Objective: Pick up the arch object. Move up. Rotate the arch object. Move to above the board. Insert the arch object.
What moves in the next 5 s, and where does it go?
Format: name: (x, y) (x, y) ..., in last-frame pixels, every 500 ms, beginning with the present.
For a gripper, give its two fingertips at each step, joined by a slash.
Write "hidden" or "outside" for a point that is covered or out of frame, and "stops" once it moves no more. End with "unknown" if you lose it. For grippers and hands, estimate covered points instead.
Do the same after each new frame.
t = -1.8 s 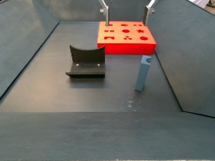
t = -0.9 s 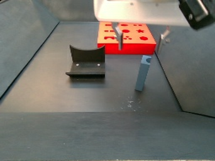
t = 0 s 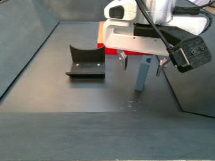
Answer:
blue arch peg: (143, 73) (141, 73) (140, 74) (138, 69) (140, 51) (141, 23) (142, 5) stops
gripper: (127, 69)/(156, 73) (133, 70)/(146, 72) (134, 72)/(147, 74) (131, 67)/(144, 69) (133, 48)/(147, 51) (132, 16)/(146, 17) outside outside outside outside/(145, 0) outside/(143, 0)

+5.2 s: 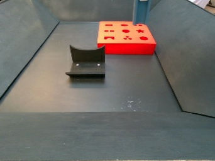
blue arch peg: (142, 5) (139, 22) (136, 39) (134, 52) (134, 55) stops
gripper: outside/(143, 0) (138, 16)/(140, 21) (135, 34)/(137, 39) (133, 47)/(134, 53) (131, 43)/(135, 56) (134, 27)/(139, 39) (130, 28)/(143, 39) (127, 29)/(147, 38) (124, 30)/(149, 37) (123, 32)/(150, 35) (124, 35)/(150, 35)

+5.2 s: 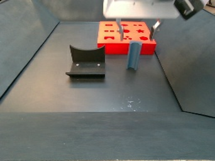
blue arch peg: (134, 55) (134, 55) (135, 48) (136, 30) (137, 11) hidden hidden hidden hidden hidden (110, 4)
gripper: (123, 40)/(149, 40) (122, 53)/(146, 53) (128, 47)/(139, 47) (129, 30)/(140, 30) (129, 8)/(143, 7) outside outside outside outside outside (104, 0)/outside

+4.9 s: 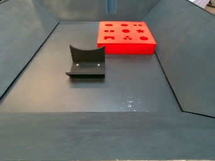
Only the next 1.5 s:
blue arch peg: (111, 1) (106, 15) (111, 25) (108, 31)
gripper: outside (102, 16)/(111, 15) (106, 24)/(115, 23) (104, 31)/(112, 30)

